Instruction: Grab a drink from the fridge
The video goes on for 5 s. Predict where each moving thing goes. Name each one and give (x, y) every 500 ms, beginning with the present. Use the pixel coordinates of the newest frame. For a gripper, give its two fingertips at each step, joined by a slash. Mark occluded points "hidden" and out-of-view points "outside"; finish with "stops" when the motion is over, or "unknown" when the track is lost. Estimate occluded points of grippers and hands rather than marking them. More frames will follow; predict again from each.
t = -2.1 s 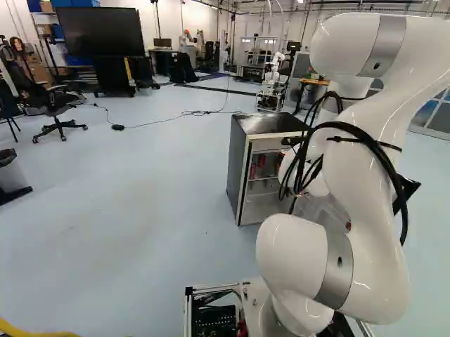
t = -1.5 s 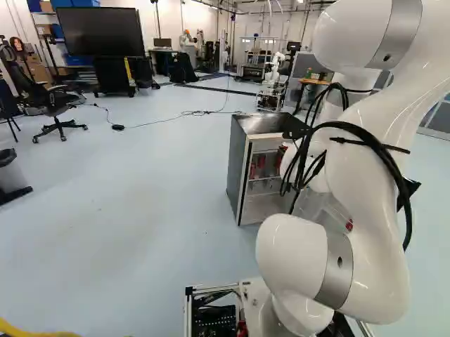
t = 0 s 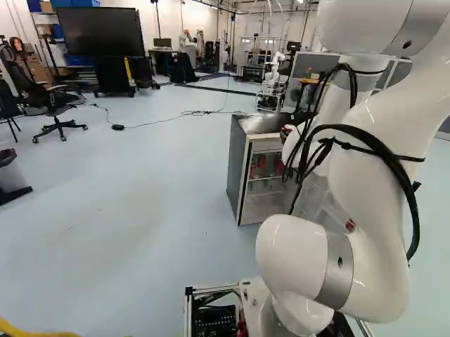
red soda can: (287, 135) (286, 131) (286, 128) (285, 125) (283, 123) (279, 124) stops
robot's right gripper: (282, 130)/(292, 130) (281, 128)/(290, 128) (280, 125)/(290, 125) (281, 120)/(290, 119) (278, 118)/(288, 118) (274, 121)/(284, 120) (271, 121)/(280, 120) (271, 120)/(279, 120) (264, 122)/(288, 119) (273, 117)/(298, 115) (285, 112)/(312, 110)

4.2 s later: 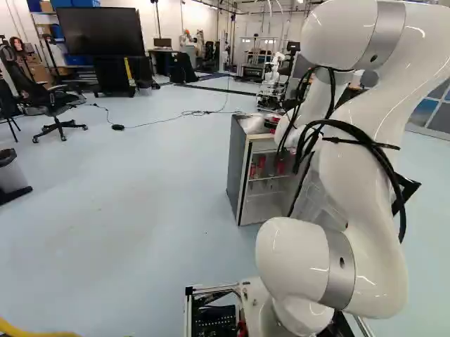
robot's right gripper: (266, 120)/(290, 118) (278, 115)/(303, 113) (290, 110)/(318, 108) (302, 108)/(331, 107) (317, 109)/(348, 110) (336, 112)/(368, 116) (351, 115)/(383, 124) (359, 118)/(391, 130) (362, 125)/(392, 139) (361, 134)/(389, 150) (356, 146)/(382, 163)

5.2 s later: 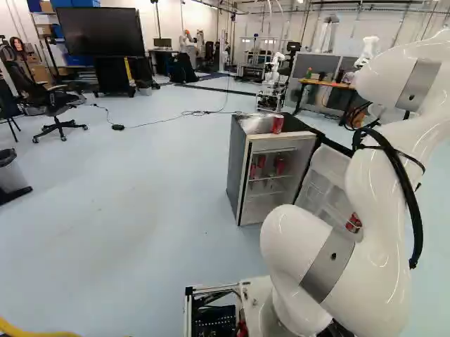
black mini fridge door with white lining: (346, 197) (346, 197) (346, 197) (346, 197) (346, 197) (343, 198) (337, 201) (330, 202) (324, 203) (317, 204) (309, 205)
robot's right gripper: (353, 150)/(379, 167) (351, 153)/(377, 170) (353, 154)/(379, 172) (355, 156)/(382, 174) (356, 158)/(382, 177) (355, 160)/(382, 180) (353, 162)/(381, 183) (350, 165)/(378, 186) (346, 168)/(374, 189) (341, 170)/(370, 193) (333, 173)/(363, 196)

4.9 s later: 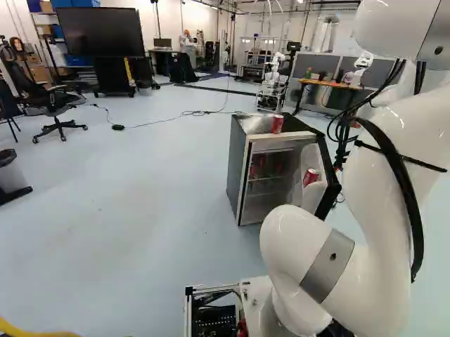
black mini fridge door with white lining: (311, 205) (304, 205) (296, 204) (289, 203) (285, 200) (283, 198) (281, 196) stops
robot's right gripper: (335, 173)/(364, 195) (326, 176)/(357, 199) (316, 178)/(347, 201) (305, 179)/(336, 201) (293, 180)/(324, 201) (281, 178)/(312, 196) (272, 172)/(302, 187) (270, 165)/(299, 179) (266, 165)/(295, 178) (263, 172)/(294, 185) (272, 174)/(304, 189)

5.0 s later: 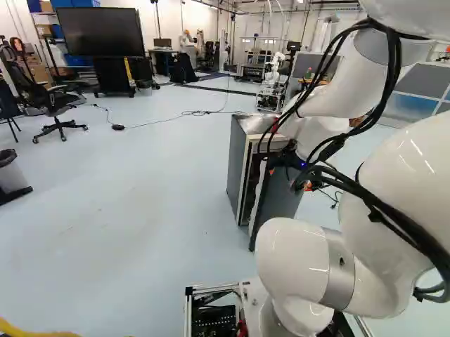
black mini fridge door with white lining: (281, 194) (281, 194) (281, 194) (281, 194) (281, 194) (280, 193) (279, 192) (278, 190) (278, 187) stops
robot's right gripper: (272, 174)/(304, 189) (271, 171)/(302, 186) (276, 171)/(306, 186) (276, 175)/(305, 190) (277, 176)/(305, 190) (278, 175)/(306, 189) (277, 170)/(304, 182) (272, 164)/(299, 173) (266, 157)/(293, 165) (259, 150)/(285, 156) (260, 148)/(286, 155)

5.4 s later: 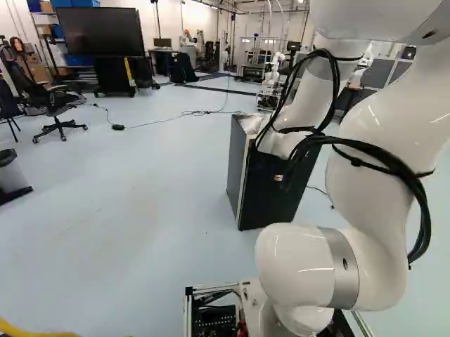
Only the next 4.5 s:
robot's right gripper: (263, 149)/(291, 156) (264, 142)/(292, 148) (264, 129)/(291, 135) (262, 121)/(288, 126) (263, 119)/(288, 124) (265, 120)/(289, 125) (272, 120)/(282, 122) (274, 113)/(283, 115) (276, 107)/(284, 109) (274, 108)/(283, 109)

